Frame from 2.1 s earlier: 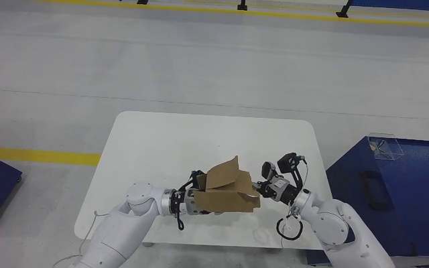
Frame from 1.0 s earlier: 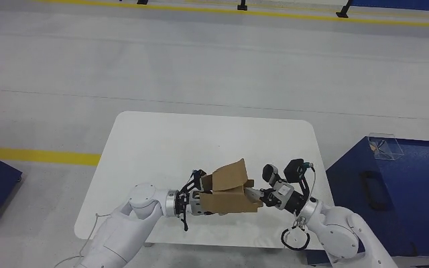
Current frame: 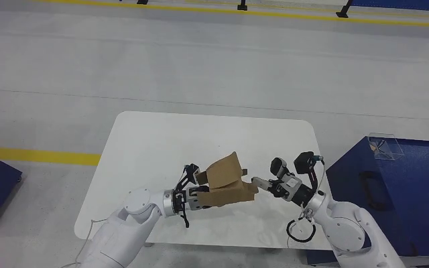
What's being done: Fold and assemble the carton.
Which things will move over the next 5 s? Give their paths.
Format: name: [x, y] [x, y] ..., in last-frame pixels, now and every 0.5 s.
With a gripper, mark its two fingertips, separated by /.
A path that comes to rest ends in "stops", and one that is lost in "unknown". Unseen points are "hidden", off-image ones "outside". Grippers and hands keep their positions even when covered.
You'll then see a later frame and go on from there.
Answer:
robot's right gripper: [251, 181]/[272, 162] [254, 189]/[274, 169] [243, 188]/[265, 167] [244, 187]/[264, 166] [238, 191]/[259, 168] [254, 163]/[287, 146] [238, 168]/[273, 147] [230, 172]/[267, 150] [235, 164]/[273, 146] [241, 182]/[267, 166] [247, 181]/[262, 167]

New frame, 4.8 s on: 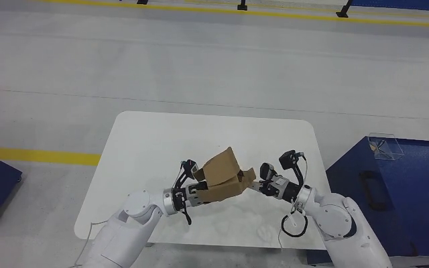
brown cardboard carton: [223, 179] [224, 181] [225, 182] [225, 183] [223, 184] [225, 185] [226, 184] [228, 182] [234, 180] [220, 186] [218, 194]
robot's left gripper: [229, 186]/[229, 186] [229, 188]/[229, 188] [231, 190]/[231, 190] [230, 191]/[230, 190] [231, 192]/[231, 192] [231, 194]/[231, 193] [235, 191]/[235, 191] [235, 191]/[235, 191] [241, 187]/[241, 186] [232, 194]/[232, 193] [230, 204]/[226, 200]
robot's right gripper: [244, 183]/[261, 168] [245, 180]/[260, 165] [242, 180]/[258, 164] [240, 180]/[257, 164] [239, 184]/[256, 169] [263, 166]/[282, 155] [300, 151]/[322, 146] stops

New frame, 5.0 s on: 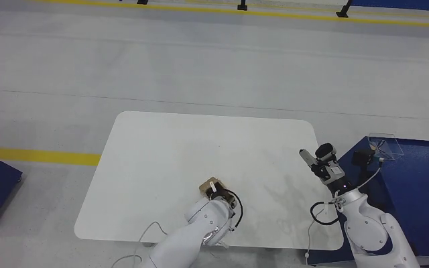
robot's left gripper: [230, 204]/[226, 200] [250, 211]/[223, 178] [245, 204]/[217, 166] [227, 203]/[207, 164] [195, 228]/[201, 189] [201, 229]/[209, 191] [208, 229]/[217, 191] [217, 226]/[224, 187] [208, 216]/[212, 176] [206, 208]/[200, 168] [206, 208]/[200, 168]
robot's right gripper: [300, 151]/[322, 146] [300, 151]/[322, 146] [300, 151]/[322, 146] [281, 153]/[308, 148] [241, 180]/[271, 167] [229, 190]/[257, 174] [231, 186]/[259, 170] [238, 172]/[266, 160] [250, 162]/[277, 155] [255, 193]/[276, 175] [250, 206]/[273, 185]

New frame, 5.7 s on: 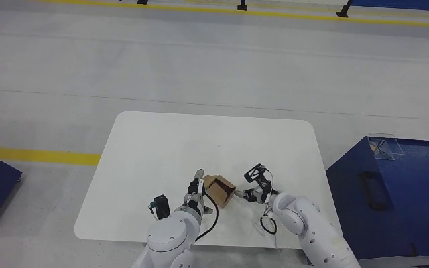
brown cardboard carton: [217, 191] [213, 186] stops
robot's left gripper: [206, 208]/[200, 168] [206, 208]/[200, 168] [206, 208]/[200, 168] [206, 208]/[200, 168] [207, 209]/[202, 170] [207, 209]/[202, 170] [207, 209]/[202, 170] [207, 209]/[202, 170] [207, 209]/[202, 170] [211, 211]/[205, 174] [212, 207]/[205, 177]
robot's right gripper: [234, 193]/[259, 175] [225, 179]/[252, 164] [242, 160]/[273, 152] [244, 156]/[275, 150] [238, 160]/[270, 153] [213, 172]/[245, 160] [210, 176]/[242, 164] [210, 173]/[243, 162] [229, 154]/[263, 150] [226, 157]/[259, 152] [223, 160]/[256, 153]

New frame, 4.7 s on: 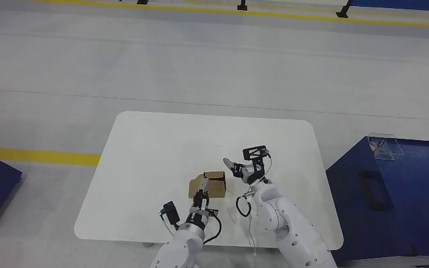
brown cardboard carton: [211, 184] [211, 184] [211, 184] [211, 184] [211, 184] [211, 184] [210, 185] [207, 185] [211, 184] [218, 182] [222, 182]
robot's left gripper: [212, 207]/[205, 177] [212, 207]/[205, 177] [211, 207]/[205, 177] [201, 200]/[193, 175] [202, 199]/[194, 175] [200, 196]/[191, 172] [195, 196]/[185, 172] [191, 193]/[179, 171] [188, 183]/[174, 167] [201, 182]/[192, 164] [211, 183]/[199, 163]
robot's right gripper: [223, 160]/[256, 153] [223, 160]/[256, 153] [222, 161]/[255, 153] [220, 167]/[253, 155] [215, 173]/[247, 160] [213, 175]/[245, 162] [212, 178]/[244, 164] [212, 178]/[244, 164] [213, 179]/[244, 164] [233, 163]/[267, 156] [242, 160]/[274, 156]

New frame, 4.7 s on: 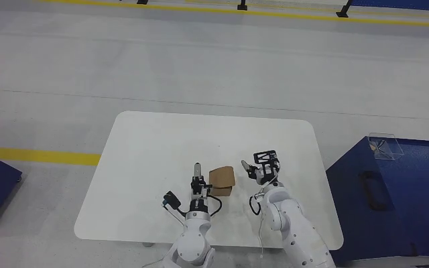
robot's left gripper: [205, 183]/[197, 163] [210, 183]/[198, 163] [204, 180]/[207, 153] [201, 179]/[210, 153] [195, 180]/[216, 159] [193, 181]/[215, 161] [191, 181]/[213, 161] [194, 183]/[212, 163] [202, 185]/[216, 170] [206, 187]/[219, 172] [209, 188]/[220, 173]
robot's right gripper: [240, 162]/[274, 156] [242, 160]/[275, 156] [250, 158]/[283, 158] [249, 160]/[282, 161] [252, 159]/[285, 161] [249, 160]/[282, 163] [249, 161]/[281, 164] [241, 167]/[272, 168] [236, 167]/[267, 167] [231, 170]/[263, 168] [230, 169]/[262, 168]

